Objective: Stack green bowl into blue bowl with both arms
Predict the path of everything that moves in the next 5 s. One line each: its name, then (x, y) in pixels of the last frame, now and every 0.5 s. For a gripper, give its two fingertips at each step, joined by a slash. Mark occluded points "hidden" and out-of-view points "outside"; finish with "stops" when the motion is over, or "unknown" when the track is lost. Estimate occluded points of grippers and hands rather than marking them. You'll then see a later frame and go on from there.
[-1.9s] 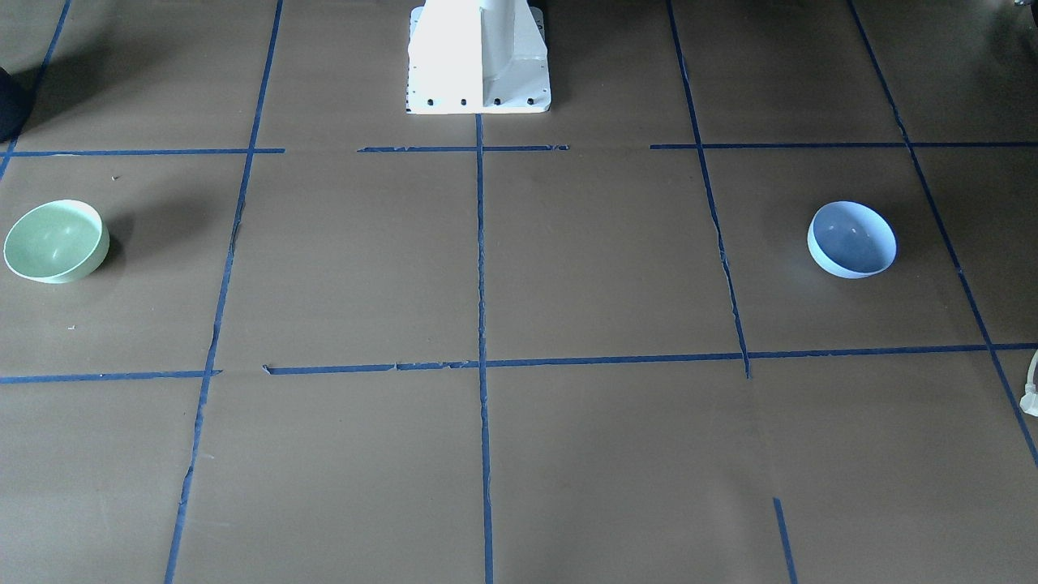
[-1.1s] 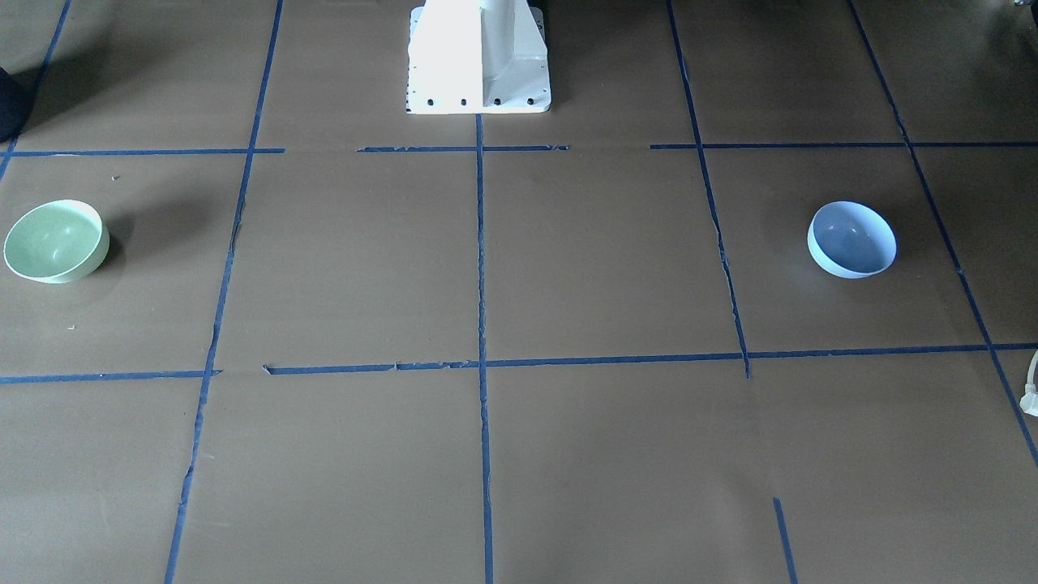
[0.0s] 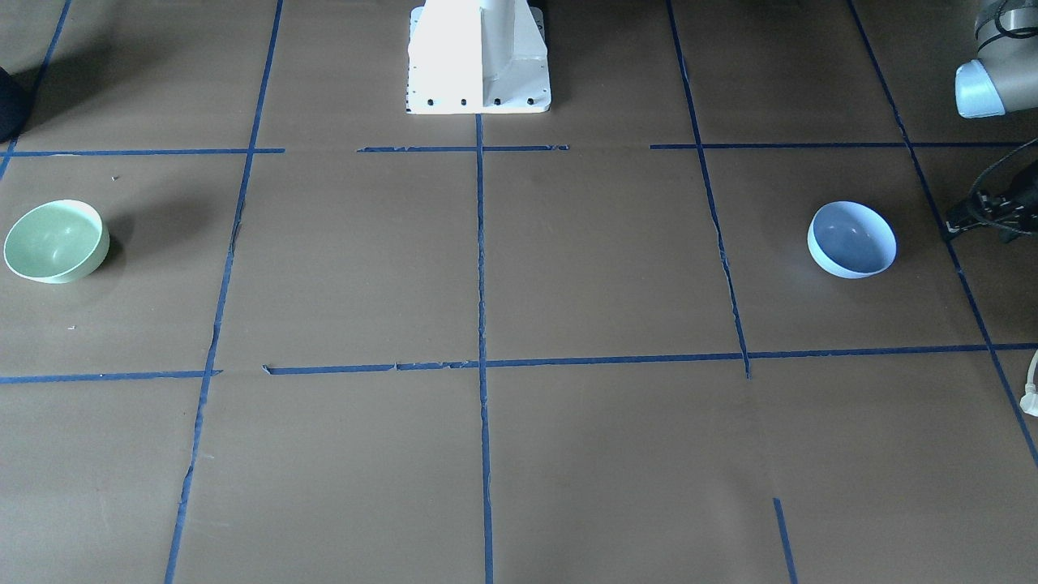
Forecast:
blue bowl: (851, 240) (851, 240) (835, 245) (786, 258) (699, 258) (594, 252) (488, 246) (478, 244) stops
robot's left gripper: (999, 239)/(945, 237) (934, 247)/(885, 245) (889, 243)/(850, 241) (831, 266)/(828, 266) (659, 245)/(657, 245) (532, 235)/(529, 236) (514, 245)/(511, 245) (511, 244)/(508, 244) (516, 240)/(497, 242) (536, 239)/(484, 240) (555, 249)/(501, 250)
robot's right gripper: outside outside outside outside outside outside outside outside outside outside (8, 221)/outside

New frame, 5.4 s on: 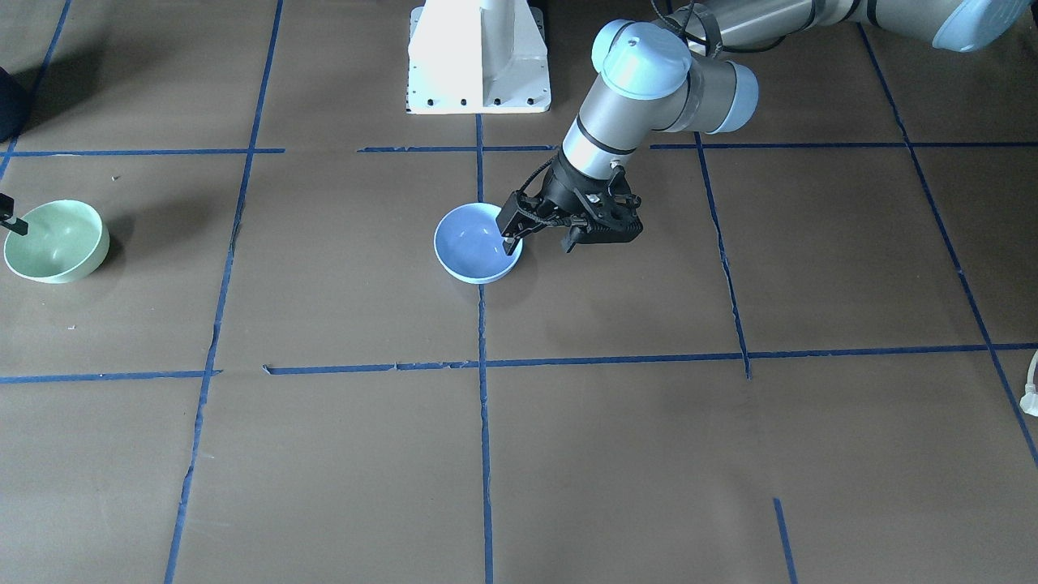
green bowl: (57, 242) (57, 242) (178, 233) (313, 223) (412, 218) (456, 219) (479, 222) (477, 229) (475, 238) stops
robot's left gripper: (559, 249)/(505, 251) (558, 248)/(505, 250) (558, 243)/(503, 242) (577, 234)/(521, 230) (584, 236)/(527, 231) (584, 235)/(528, 231) (588, 235)/(532, 231) (590, 235)/(535, 232) (590, 235)/(535, 232) (592, 236)/(537, 233) (618, 242)/(563, 239)
robot's right gripper: (37, 229)/outside (59, 244)/(25, 256) (66, 250)/(64, 251) (228, 247)/(225, 248) (416, 225)/(414, 225) (449, 225)/(446, 226) (450, 227)/(448, 228) (448, 235)/(446, 236) (464, 241)/(444, 242) (422, 219)/(374, 221) (271, 236)/(226, 234)

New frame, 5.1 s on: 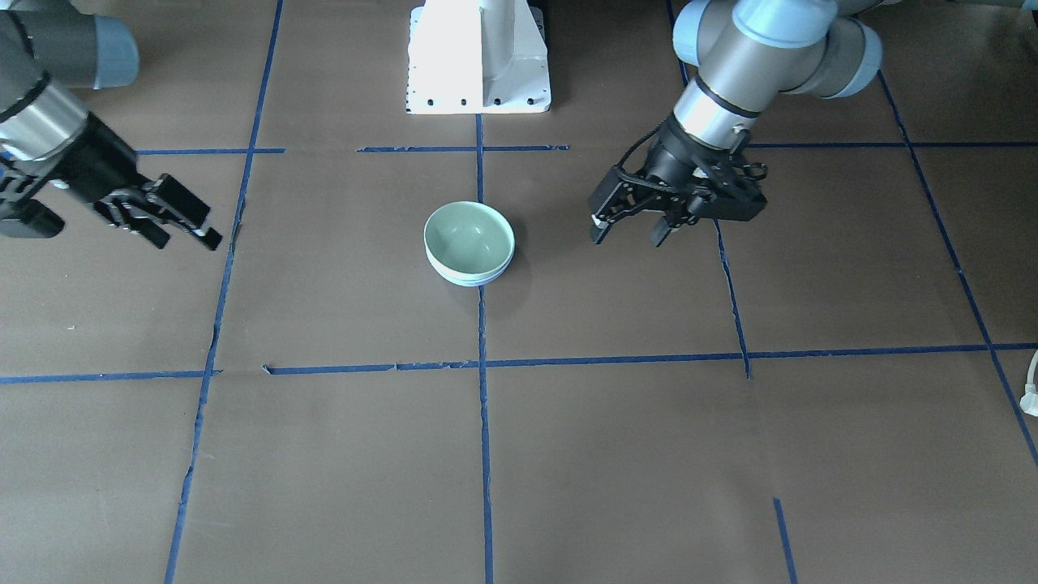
robot's left gripper: (648, 244)/(593, 241) (884, 251)/(825, 240) outside/(1033, 213) outside outside outside outside outside stops
robot's right gripper: (218, 243)/(172, 242) outside outside outside outside outside stops

